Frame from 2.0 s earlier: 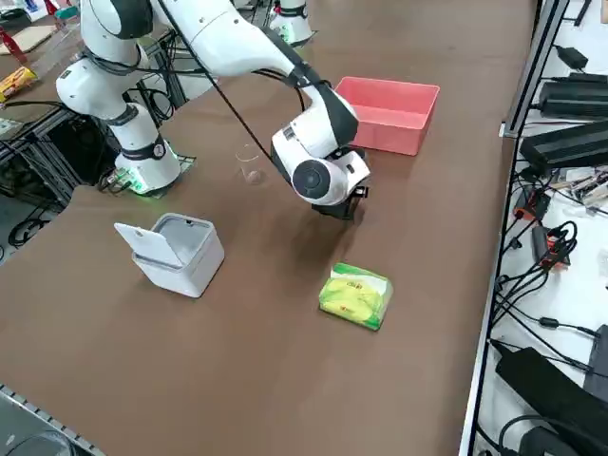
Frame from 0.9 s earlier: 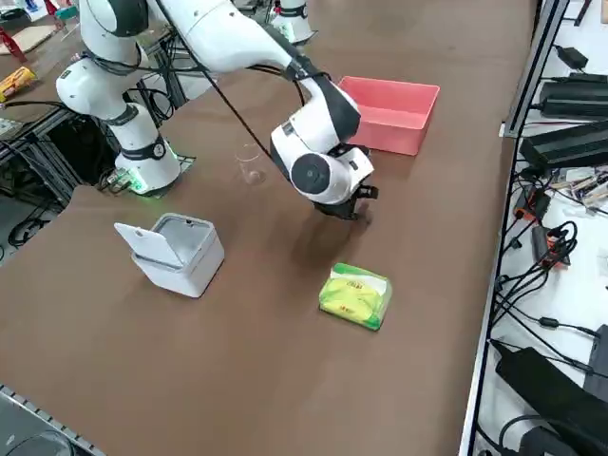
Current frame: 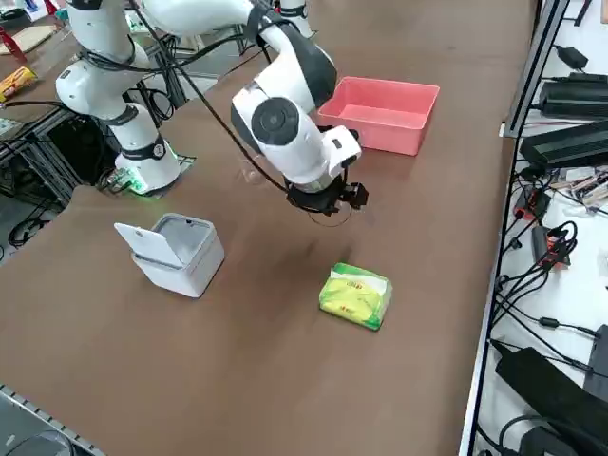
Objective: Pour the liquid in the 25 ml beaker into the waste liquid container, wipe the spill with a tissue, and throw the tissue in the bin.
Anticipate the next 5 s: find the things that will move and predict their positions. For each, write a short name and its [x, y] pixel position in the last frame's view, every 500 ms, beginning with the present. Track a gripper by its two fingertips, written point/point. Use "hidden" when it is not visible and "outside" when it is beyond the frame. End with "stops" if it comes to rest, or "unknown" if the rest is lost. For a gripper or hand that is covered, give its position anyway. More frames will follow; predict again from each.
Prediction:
white tissue: [359, 282] [359, 282] [359, 282] [359, 282] [359, 282] [359, 282] [359, 282] [359, 282] [359, 282] [356, 275] [345, 243]
gripper: [357, 206]/[322, 199] [341, 215]/[311, 194] [340, 230]/[326, 200] [335, 247]/[346, 215] [336, 266]/[353, 235] [337, 286]/[354, 255] [341, 288]/[353, 266] [347, 279]/[348, 279] [349, 279]/[349, 278] [348, 265]/[348, 265] [339, 227]/[339, 227]

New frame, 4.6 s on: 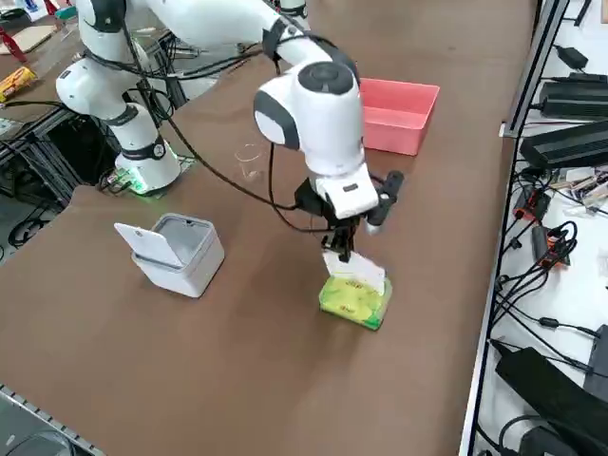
white tissue: [354, 273] [342, 233] [344, 186] [361, 129] [371, 114] [376, 114] [373, 123] [369, 132] [367, 135] stops
gripper: [346, 256]/[347, 256] [336, 214]/[336, 214] [337, 142]/[337, 142] [363, 92]/[363, 91] [370, 80]/[370, 79] [375, 92]/[375, 91] [369, 104]/[369, 103] [364, 110]/[364, 109] [362, 113]/[362, 112] [361, 116]/[361, 114] [360, 122]/[359, 121]

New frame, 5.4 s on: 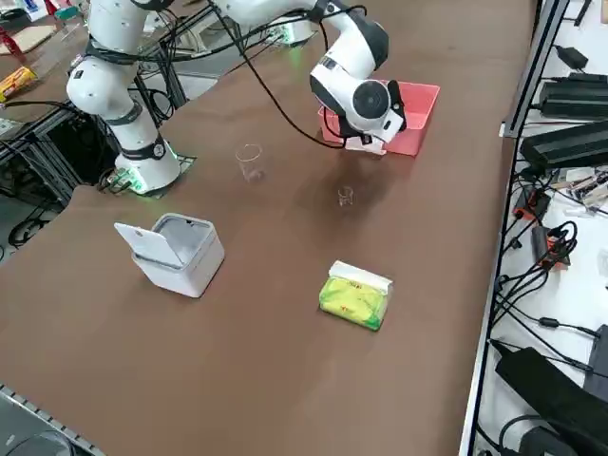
white tissue: [366, 142] [365, 146] [365, 150] [365, 153] stops
gripper: [360, 124]/[359, 123] [358, 130]/[358, 129] [358, 134]/[358, 133] [357, 140]/[357, 139] [356, 143]/[355, 142] [356, 147]/[355, 146] [356, 148]/[356, 147] [357, 147]/[357, 147] [360, 147]/[360, 146] [364, 149]/[363, 149] [367, 148]/[367, 148]

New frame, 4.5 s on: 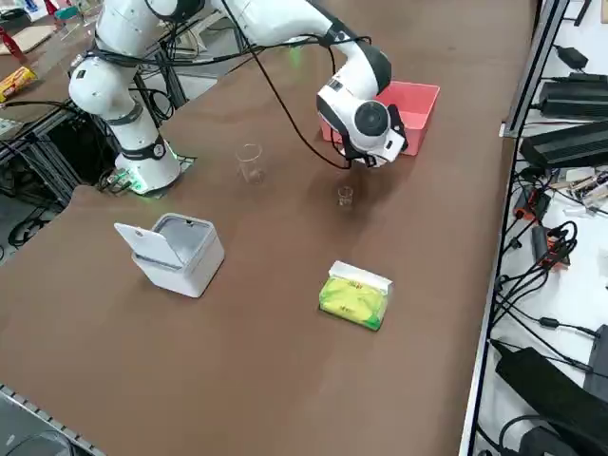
white tissue: [369, 159] [368, 156] [368, 153] [359, 149] [340, 143] [322, 137] [273, 155] [242, 170] [230, 182] [241, 189] [251, 194]
gripper: [364, 149]/[363, 149] [367, 148]/[367, 148] [367, 142]/[367, 142] [362, 133]/[361, 132] [345, 112]/[345, 111] [316, 112]/[316, 111] [267, 124]/[267, 123] [220, 152]/[221, 151] [217, 157]/[217, 156] [235, 158]/[235, 157] [249, 171]/[249, 170]

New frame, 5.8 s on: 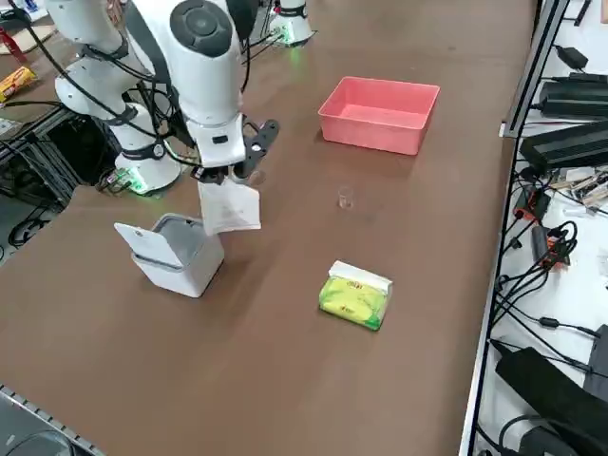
white tissue: [229, 206] [220, 212] [211, 218] [200, 219] [189, 217] [177, 221] [171, 223] [167, 224] [165, 225] [166, 229] [176, 241]
gripper: [221, 177]/[221, 177] [204, 190]/[205, 190] [191, 197]/[191, 197] [181, 198]/[181, 197] [166, 202]/[167, 202] [149, 208]/[149, 208] [146, 209]/[146, 209] [140, 207]/[140, 207] [135, 208]/[136, 207] [134, 210]/[137, 206] [130, 216]/[144, 202]

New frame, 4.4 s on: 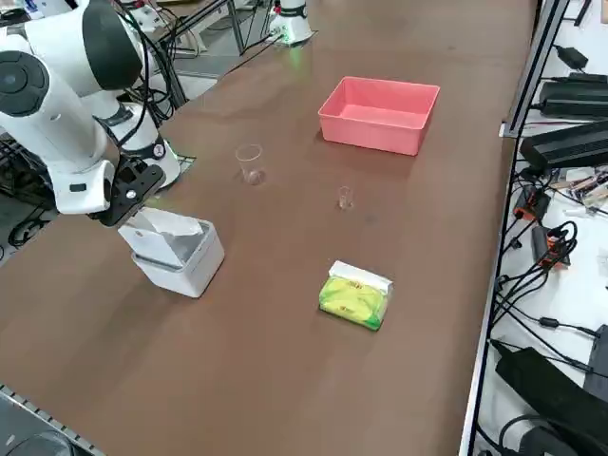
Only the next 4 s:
white tissue: [163, 226] [173, 238] [183, 250] [184, 253] [184, 255] hidden hidden hidden hidden
gripper: [135, 209]/[136, 207] [131, 215]/[142, 204] [128, 218]/[146, 200] [135, 216]/[158, 191] [179, 189]/[204, 155] [227, 139]/[248, 109] [269, 98]/[288, 74] [288, 70]/[305, 49] [288, 75]/[306, 53]

